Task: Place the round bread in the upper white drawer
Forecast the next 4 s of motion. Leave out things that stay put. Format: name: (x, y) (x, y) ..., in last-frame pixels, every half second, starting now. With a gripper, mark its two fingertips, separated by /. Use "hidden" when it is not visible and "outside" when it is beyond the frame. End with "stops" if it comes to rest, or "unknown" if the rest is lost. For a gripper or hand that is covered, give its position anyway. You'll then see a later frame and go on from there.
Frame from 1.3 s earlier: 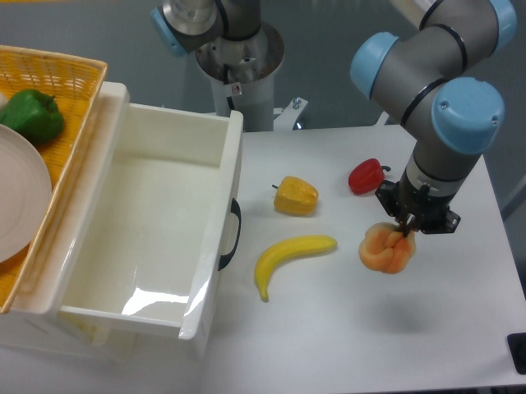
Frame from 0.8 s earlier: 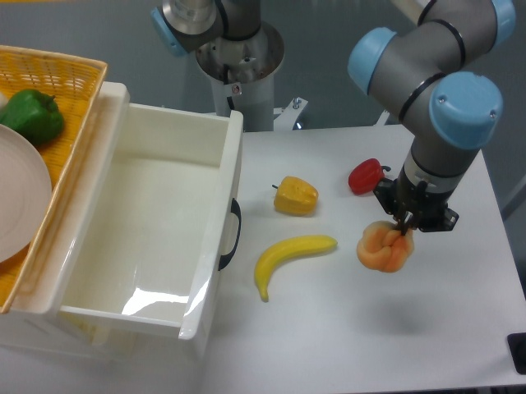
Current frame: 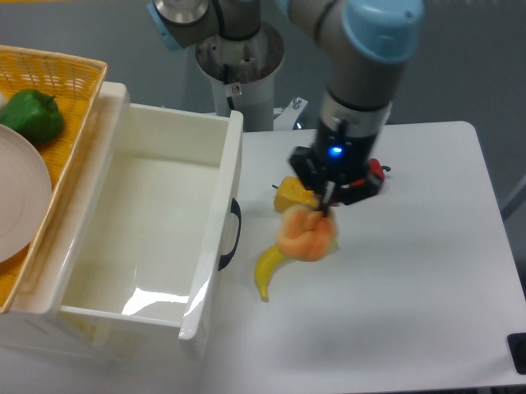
round bread roll: (307, 233) (236, 225) (166, 216) (137, 202) (165, 189) (201, 194) (205, 193) stops
gripper: (310, 204)/(310, 204) (226, 191)/(226, 191) (176, 190)/(168, 185) (175, 196)/(129, 168) (174, 196)/(127, 169) (187, 201)/(142, 175) (281, 192)/(233, 169) (372, 197)/(327, 170) (415, 235)/(373, 207)

